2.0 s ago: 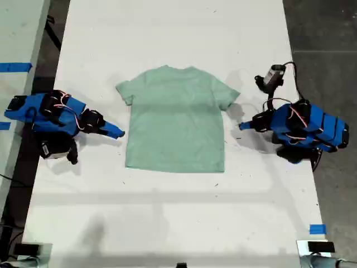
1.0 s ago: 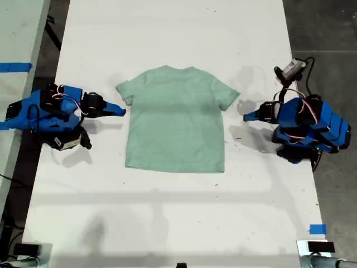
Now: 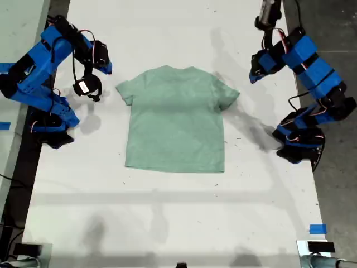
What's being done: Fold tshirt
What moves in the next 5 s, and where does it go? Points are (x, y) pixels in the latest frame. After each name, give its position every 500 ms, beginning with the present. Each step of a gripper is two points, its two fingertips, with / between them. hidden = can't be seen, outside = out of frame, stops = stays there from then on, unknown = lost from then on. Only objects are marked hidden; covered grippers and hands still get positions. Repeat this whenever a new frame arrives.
green t-shirt: (176, 119) (176, 119) (176, 119) (176, 119) (176, 119) (181, 117) (185, 116) (180, 118) stops
robot's left gripper: (108, 71)/(108, 71) (107, 70)/(109, 70) (107, 70)/(110, 70) (108, 71)/(111, 71) (108, 71)/(111, 71) (108, 73)/(111, 73) (108, 74)/(111, 74) (109, 74)/(112, 74) (111, 75)/(114, 75) (111, 73)/(121, 73) (121, 70)/(137, 71)
robot's right gripper: (254, 79)/(254, 79) (247, 77)/(237, 81) (245, 92)/(234, 96) (243, 92)/(232, 96) (242, 81)/(231, 86) (240, 89)/(234, 91) (237, 83)/(236, 83) (200, 92)/(199, 92) (192, 105)/(183, 109) (220, 82)/(211, 86) (240, 90)/(233, 93)

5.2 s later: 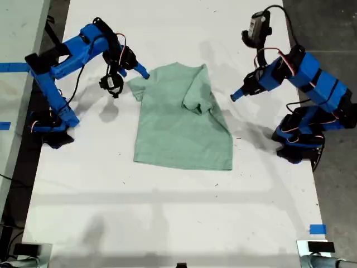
green t-shirt: (180, 118) (178, 117) (170, 111) (170, 110) (171, 112) (171, 112) (171, 112) (171, 112) (174, 112) (171, 111) (168, 111)
robot's left gripper: (126, 74)/(142, 76) (125, 86)/(139, 88) (126, 78)/(127, 78) (146, 64)/(146, 65) (166, 79)/(168, 80) (162, 76)/(174, 79) (130, 108)/(142, 110) (124, 117)/(136, 119) (122, 119)/(134, 121) stops
robot's right gripper: (244, 92)/(237, 95) (248, 93)/(241, 96) (251, 94)/(243, 97) (250, 96)/(243, 98) (248, 98)/(241, 100) (245, 104)/(238, 106) (235, 123)/(224, 128) (230, 132)/(216, 136) (222, 140)/(215, 141) (214, 130)/(214, 130) (188, 132)/(188, 132)

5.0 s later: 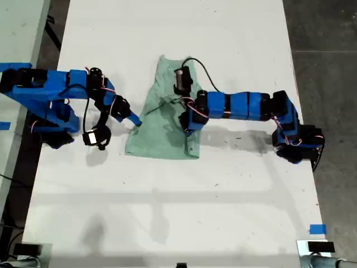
robot's left gripper: (122, 120)/(134, 123) (121, 120)/(134, 123) (116, 117)/(128, 120) (119, 120)/(131, 123) (124, 132)/(134, 135) (120, 126)/(120, 126) (136, 133)/(136, 133) (143, 136)/(156, 144) (117, 114)/(132, 117) (120, 131)/(136, 132) (134, 144)/(149, 147)
robot's right gripper: (188, 132)/(188, 132) (184, 139)/(175, 143) (202, 120)/(190, 125) (211, 118)/(200, 122) (219, 120)/(209, 124) (218, 121)/(209, 124) (220, 121)/(210, 124) (221, 122)/(211, 125) (221, 126)/(212, 129) (202, 137)/(195, 139) (202, 148)/(188, 153)

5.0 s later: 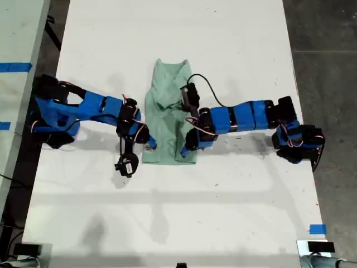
green t-shirt: (171, 113) (170, 118) (169, 125) (168, 126) (167, 113) (168, 99) (167, 96) stops
robot's left gripper: (134, 144)/(149, 147) (142, 155)/(150, 157) (144, 159)/(144, 159) (149, 167)/(149, 168) (151, 122)/(151, 122) (148, 83)/(148, 83) (127, 51)/(143, 45) (108, 61)/(115, 58) (116, 116)/(116, 116) (120, 121)/(120, 121) (120, 121)/(120, 121)
robot's right gripper: (202, 148)/(188, 153) (201, 151)/(188, 157) (198, 152)/(197, 152) (197, 161)/(196, 161) (185, 124)/(185, 124) (179, 88)/(178, 89) (213, 50)/(201, 50) (251, 70)/(242, 69) (248, 120)/(248, 120) (206, 117)/(206, 117) (171, 117)/(171, 117)

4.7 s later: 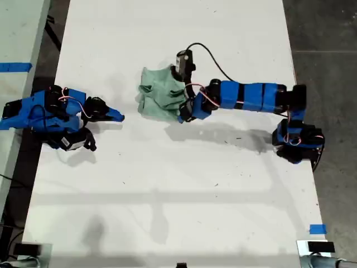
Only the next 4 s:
robot's left gripper: (120, 121)/(120, 121) (120, 121)/(120, 121) (120, 121)/(120, 121) (121, 120)/(121, 120) (121, 120)/(121, 120) (121, 120)/(121, 120) (121, 120)/(121, 120) (120, 122)/(122, 120) (118, 135)/(121, 133)
robot's right gripper: (181, 117)/(181, 118) (172, 116)/(172, 116) (186, 60)/(186, 60) (198, 68)/(198, 68) (193, 128)/(193, 128) (161, 118)/(161, 118) (174, 64)/(174, 64) (211, 57)/(211, 57) (247, 119)/(247, 119)

